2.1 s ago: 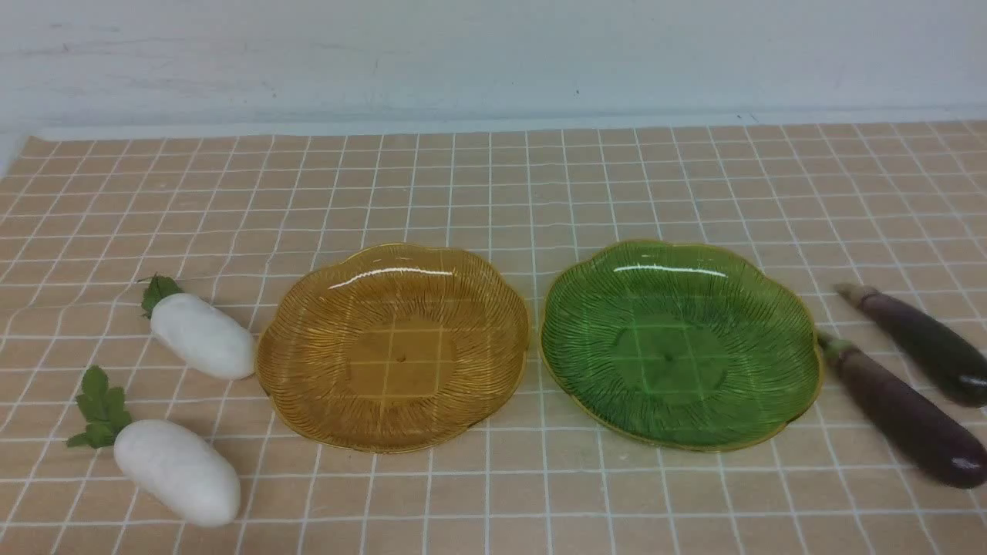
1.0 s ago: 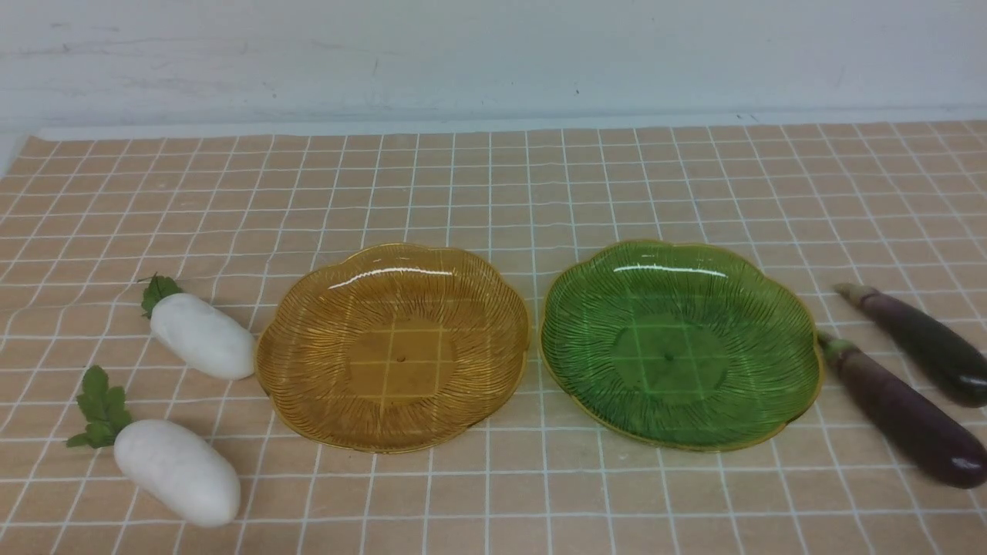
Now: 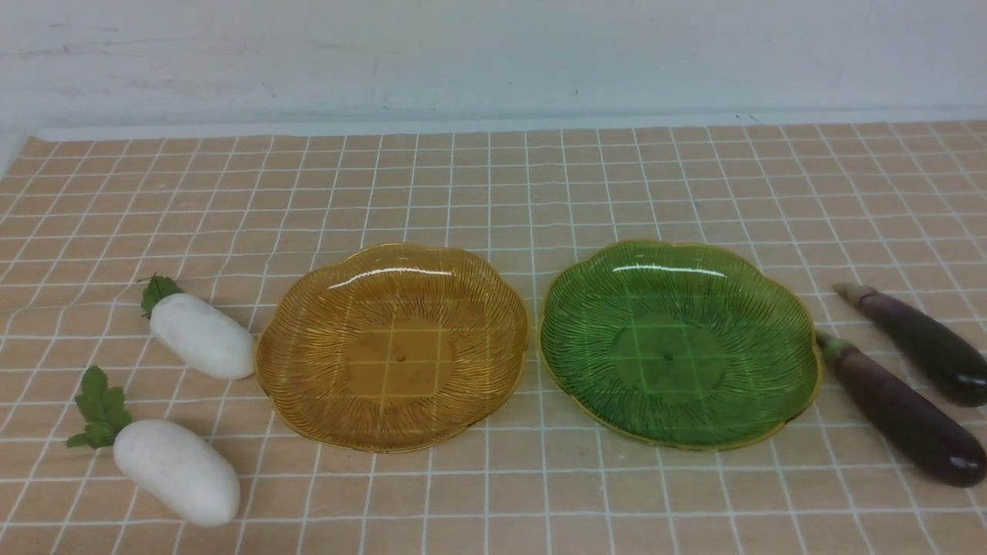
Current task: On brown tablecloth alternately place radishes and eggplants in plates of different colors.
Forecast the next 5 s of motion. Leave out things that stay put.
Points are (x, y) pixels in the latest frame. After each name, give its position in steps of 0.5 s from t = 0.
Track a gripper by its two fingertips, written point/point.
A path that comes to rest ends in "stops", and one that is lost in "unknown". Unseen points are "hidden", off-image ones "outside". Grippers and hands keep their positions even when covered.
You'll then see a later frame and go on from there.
purple eggplant: (910, 416) (910, 416) (920, 411) (839, 372) (735, 325) (675, 346) (699, 354) stops
dark purple eggplant: (927, 345) (927, 345) (927, 345) (927, 345) (927, 345) (927, 345) (927, 345) (927, 347) (805, 309) (737, 308) (743, 322)
robot's left gripper: outside outside outside outside outside outside (111, 553)/(134, 545) (101, 543)/(132, 532) (89, 533)/(125, 522) (50, 490)/(114, 476) (60, 477)/(152, 448)
robot's right gripper: outside (907, 367)/(949, 362) (881, 419)/(942, 403) (818, 326)/(862, 324) (660, 335)/(709, 320) (902, 256)/(912, 255) (921, 299)/(962, 297) (908, 354)/(952, 351) (735, 263)/(769, 264) (713, 315)/(780, 301) (783, 254)/(840, 244)

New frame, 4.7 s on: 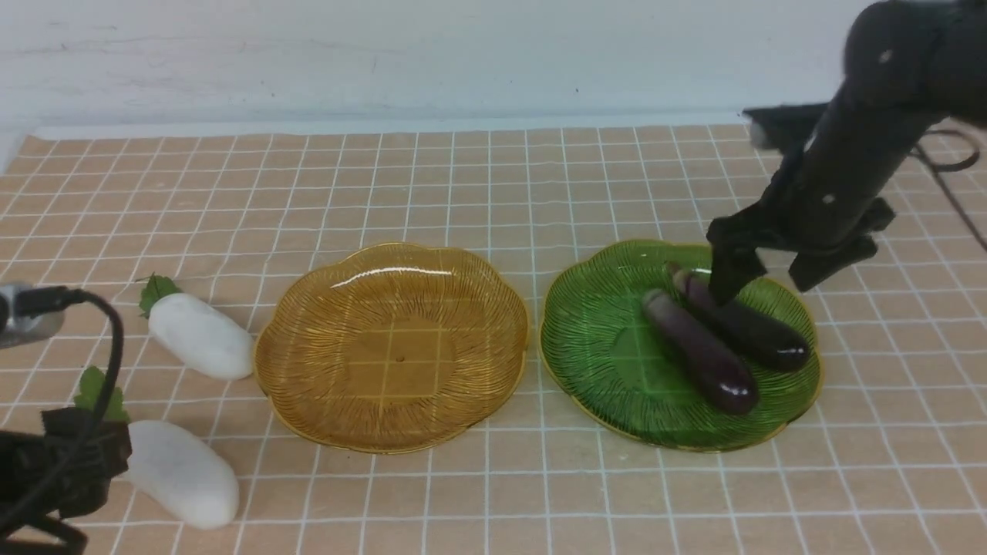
white radish with large leaves: (160, 458) (167, 457) (185, 450) (244, 419) (304, 389) (352, 364) stops
white radish with small leaves: (197, 331) (197, 331) (197, 331) (197, 331) (197, 331) (197, 331) (201, 334) (316, 270) (389, 303) (401, 333) (399, 335)
robot's left gripper: (38, 462)/(121, 444) (103, 455)/(185, 417) (160, 490)/(217, 460) (334, 313)/(385, 294) (177, 284)/(208, 271) (150, 333)/(211, 300) (231, 279)/(268, 258) (395, 292)/(456, 290) (398, 265)/(451, 266) (423, 261)/(424, 261) (421, 214)/(421, 214)
robot's right gripper: (714, 303)/(787, 290) (842, 221)/(878, 214) (863, 228)/(881, 224) (856, 229)/(874, 225) (862, 228)/(880, 224) (850, 224)/(868, 221) (852, 226)/(871, 223) (944, 274)/(966, 271) outside outside outside

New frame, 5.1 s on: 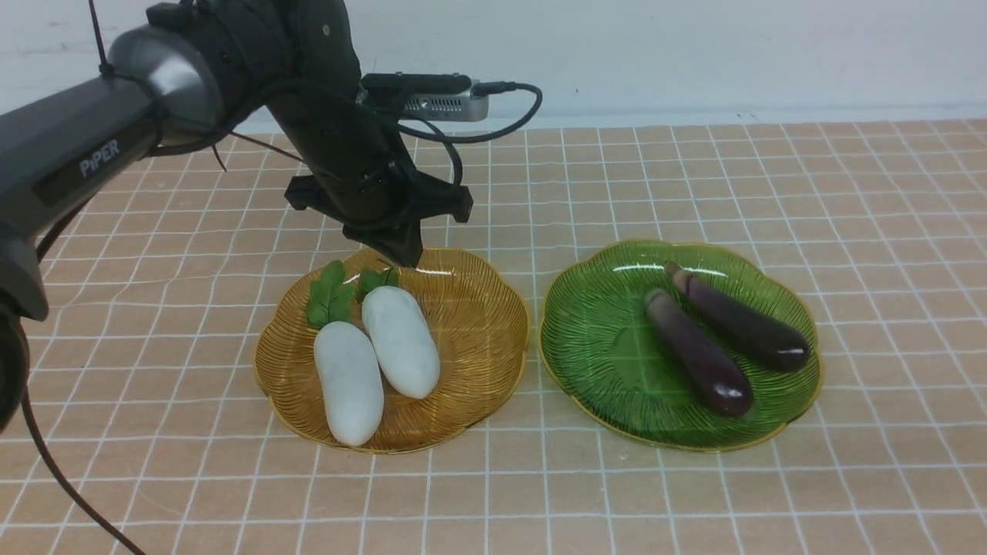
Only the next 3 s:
robot's left gripper: (419, 162)/(419, 162) (317, 112)/(317, 112) (147, 442)/(147, 442) (137, 531)/(137, 531) outside stops

